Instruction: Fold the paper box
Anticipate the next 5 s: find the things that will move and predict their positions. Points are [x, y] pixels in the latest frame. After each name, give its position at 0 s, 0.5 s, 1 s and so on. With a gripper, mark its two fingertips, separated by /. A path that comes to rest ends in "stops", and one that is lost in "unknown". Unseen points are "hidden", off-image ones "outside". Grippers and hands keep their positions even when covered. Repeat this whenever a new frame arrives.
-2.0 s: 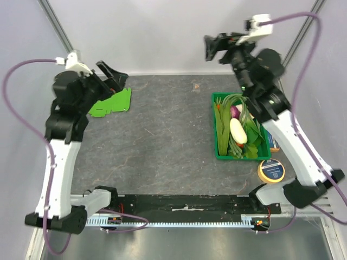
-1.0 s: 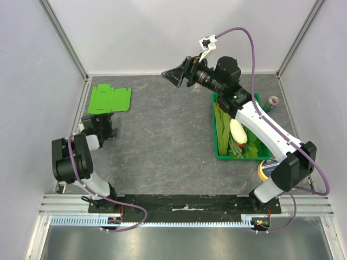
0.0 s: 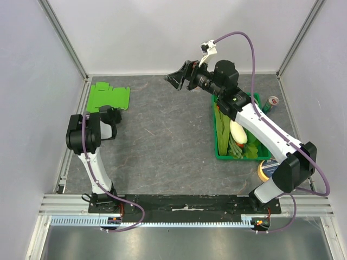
green paper box: [108, 97] [126, 104] [150, 115] [165, 125] [169, 128] [169, 133] [169, 140] [167, 156] [165, 163] [163, 160] [163, 160]
robot's left gripper: [119, 108]/[119, 108] [128, 118]/[128, 118] [142, 134]/[142, 134] [150, 144]/[150, 144] [145, 138]/[148, 138] [150, 130]/[151, 130] [152, 121]/[152, 121] [157, 137]/[157, 137] [157, 141]/[157, 142] [138, 114]/[146, 119] [160, 120]/[165, 122]
robot's right gripper: [166, 77]/[179, 73] [169, 110]/[182, 106] [180, 127]/[188, 124] [179, 115]/[181, 113] [187, 118]/[187, 118] [192, 121]/[192, 121] [187, 127]/[187, 127] [181, 133]/[185, 124] [169, 139]/[169, 139] stops

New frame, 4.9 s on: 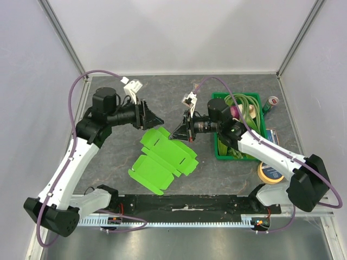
green paper box: [163, 160] [163, 160] [161, 159] [160, 159] [159, 158] [160, 155] [164, 148] [167, 146] [167, 146] [164, 148] [167, 151]
robot's left gripper: [158, 119]/[163, 121] [162, 121]/[168, 124] [164, 125]/[166, 126] [157, 120]/[166, 123] [161, 121]/[167, 123] [165, 128]/[169, 129] [141, 121]/[152, 124] [147, 131]/[153, 133] [152, 130]/[154, 131] [149, 132]/[152, 133] [153, 138]/[153, 138]
robot's right gripper: [169, 137]/[169, 137] [169, 137]/[169, 137] [168, 135]/[168, 135] [167, 134]/[167, 134] [167, 134]/[167, 134] [166, 133]/[166, 133] [174, 126]/[174, 126] [180, 123]/[180, 123] [179, 121]/[179, 121] [174, 125]/[174, 125] [173, 126]/[173, 126]

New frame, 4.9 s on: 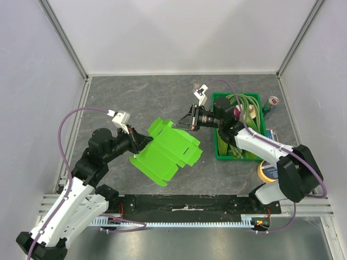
green paper box: [166, 151] [169, 154] [178, 164] [178, 162] [177, 161] [176, 161] [174, 163] [175, 163] [175, 165] [175, 167] [175, 168]
robot's left gripper: [152, 137]/[152, 137] [147, 140]/[156, 142] [155, 142]/[162, 143] [160, 147]/[166, 147] [159, 154]/[164, 154] [163, 153]/[163, 153] [161, 154]/[167, 155] [162, 143]/[163, 144] [159, 137]/[164, 137] [165, 141]/[168, 142] [163, 140]/[167, 141]
robot's right gripper: [173, 127]/[173, 127] [172, 129]/[172, 129] [176, 141]/[176, 141] [176, 139]/[176, 139] [175, 138]/[175, 138] [174, 138]/[174, 138] [173, 141]/[173, 141] [174, 141]/[174, 141] [171, 142]/[171, 142] [171, 144]/[171, 144] [171, 145]/[171, 145]

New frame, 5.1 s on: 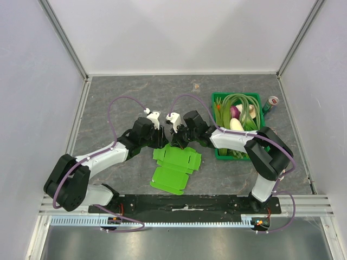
green paper box: [175, 168] [175, 168] [175, 168] [175, 157] [176, 154] [176, 153] [177, 151] [177, 151] [178, 152] [175, 147] [172, 142]
robot's left gripper: [163, 140]/[167, 141] [163, 141]/[166, 142] [165, 143]/[165, 143] [161, 137]/[161, 137] [159, 135]/[159, 135] [160, 134]/[160, 134] [159, 133]/[159, 133] [159, 133]/[159, 133] [153, 134]/[162, 136] [143, 144]/[148, 143] [140, 145]/[148, 143]
robot's right gripper: [171, 145]/[171, 145] [170, 145]/[170, 145] [170, 144]/[170, 144] [176, 125]/[188, 123] [173, 129]/[178, 135] [171, 128]/[174, 134] [172, 130]/[174, 135] [170, 130]/[171, 132] [170, 133]/[170, 133] [167, 135]/[167, 135] [161, 130]/[161, 130]

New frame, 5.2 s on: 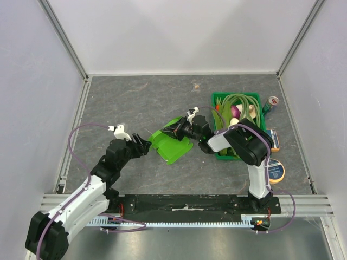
robot's left gripper: [141, 144]/[150, 142] [145, 141]/[149, 140] [149, 138]/[155, 137] [146, 142]/[150, 141] [138, 146]/[142, 144] [156, 147]/[159, 146] [153, 145]/[159, 145] [152, 145]/[159, 144] [155, 144]/[163, 145] [157, 139]/[159, 139] [154, 134]/[155, 134]

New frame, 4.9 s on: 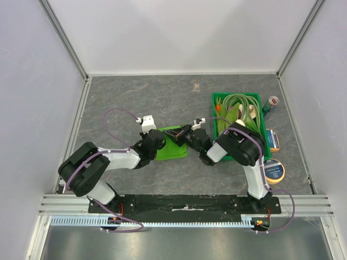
robot's left gripper: [154, 135]/[155, 134] [154, 134]/[154, 133] [141, 146]/[152, 144] [141, 147]/[152, 145] [150, 140]/[154, 140] [154, 137]/[154, 137] [142, 145]/[153, 142] [135, 141]/[147, 136] [142, 144]/[151, 142] [148, 145]/[154, 145] [148, 142]/[152, 141]
robot's right gripper: [164, 132]/[164, 132] [163, 132]/[163, 132] [161, 136]/[161, 136] [161, 137]/[161, 137] [161, 137]/[161, 137] [162, 134]/[162, 134] [160, 136]/[160, 136] [160, 136]/[161, 138] [166, 133]/[176, 135] [184, 129]/[192, 128] [181, 130]/[189, 129]

